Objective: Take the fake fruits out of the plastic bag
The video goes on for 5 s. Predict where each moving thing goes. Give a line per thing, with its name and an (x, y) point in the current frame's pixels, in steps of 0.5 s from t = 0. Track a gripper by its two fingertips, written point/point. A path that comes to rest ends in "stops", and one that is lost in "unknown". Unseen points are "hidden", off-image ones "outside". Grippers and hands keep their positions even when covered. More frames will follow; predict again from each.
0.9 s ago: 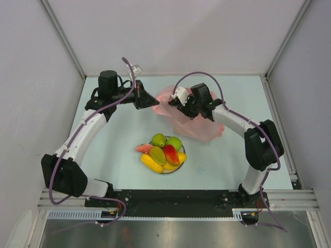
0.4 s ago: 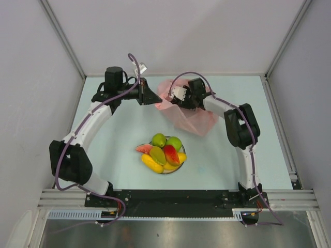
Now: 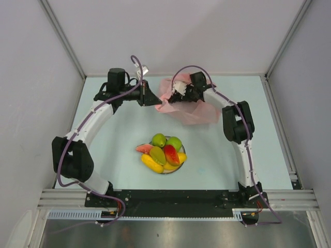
bunch of dark grapes: hidden (186, 103) (182, 111) (164, 133) (160, 145) (160, 145) (163, 135) (164, 134) (164, 132) (163, 130) (160, 139)
robot's left gripper: (162, 102)/(162, 102) (163, 97)/(163, 97) (164, 90)/(164, 90) (143, 84)/(154, 83) (123, 97)/(135, 97) (120, 99)/(133, 99) stops
robot's right gripper: (189, 97)/(189, 97) (185, 90)/(185, 90) (181, 101)/(181, 101) (161, 125)/(161, 125) (161, 145)/(161, 145) (159, 142)/(159, 142) (163, 128)/(163, 128) (162, 126)/(162, 126) (163, 122)/(163, 122) (162, 123)/(162, 123) (161, 138)/(161, 138)

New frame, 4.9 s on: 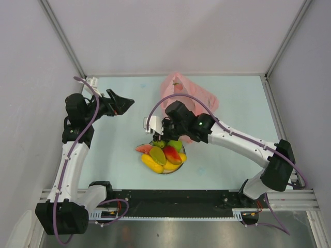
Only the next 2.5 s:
bunch of dark grapes: (159, 137) (162, 148) stops
robot's left gripper: (121, 101)/(133, 100) (121, 102)/(132, 101) (121, 102)/(132, 101) (121, 101)/(132, 100) (120, 102)/(132, 101) (105, 107)/(121, 108)
robot's right gripper: (162, 135)/(162, 135) (161, 148)/(161, 148) (163, 154)/(162, 149) (166, 159)/(163, 144) (167, 154)/(166, 134) (216, 103)/(235, 98)

